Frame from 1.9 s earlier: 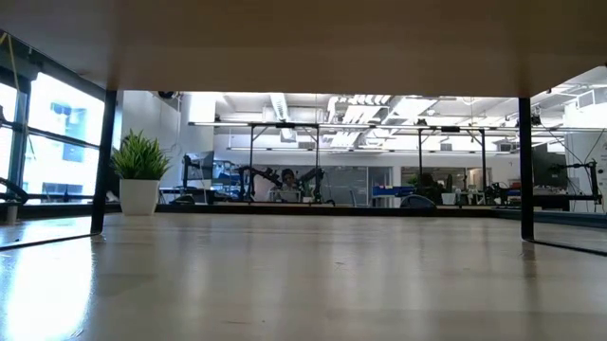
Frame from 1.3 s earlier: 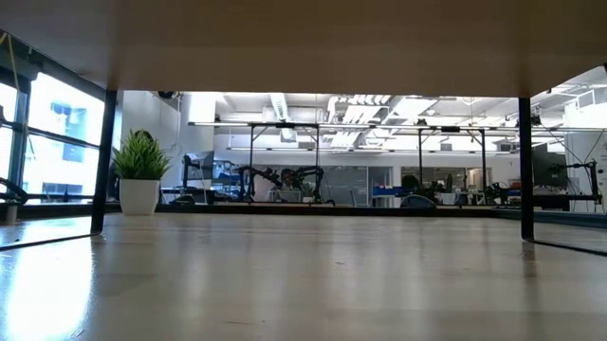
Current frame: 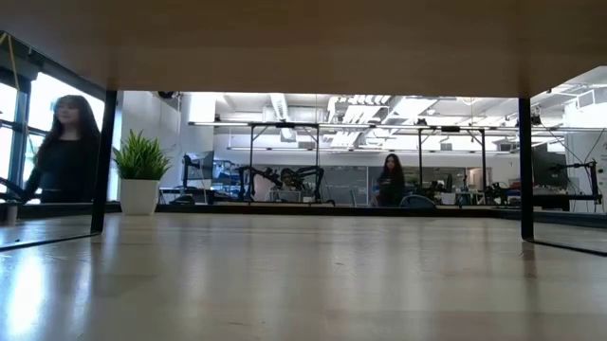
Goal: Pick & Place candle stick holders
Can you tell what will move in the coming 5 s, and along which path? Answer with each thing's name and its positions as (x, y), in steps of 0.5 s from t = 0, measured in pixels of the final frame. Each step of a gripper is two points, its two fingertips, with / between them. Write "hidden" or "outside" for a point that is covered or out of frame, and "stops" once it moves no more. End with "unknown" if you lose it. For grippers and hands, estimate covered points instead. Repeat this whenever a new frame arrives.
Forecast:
right gripper: outside outside outside outside outside outside outside outside outside (461, 87)/(463, 87) (458, 101)/(460, 99)

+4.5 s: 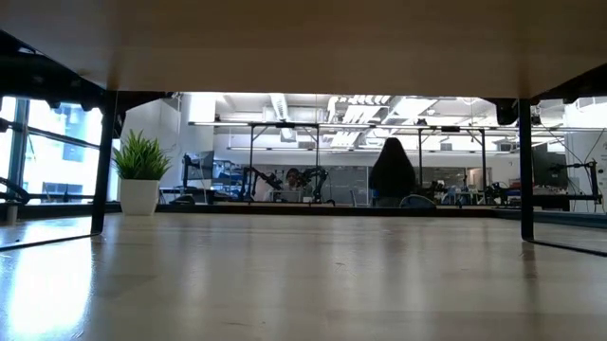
right gripper: (461, 87)/(463, 87) (458, 101)/(460, 99) (458, 109)/(461, 106) outside outside outside outside outside outside outside outside

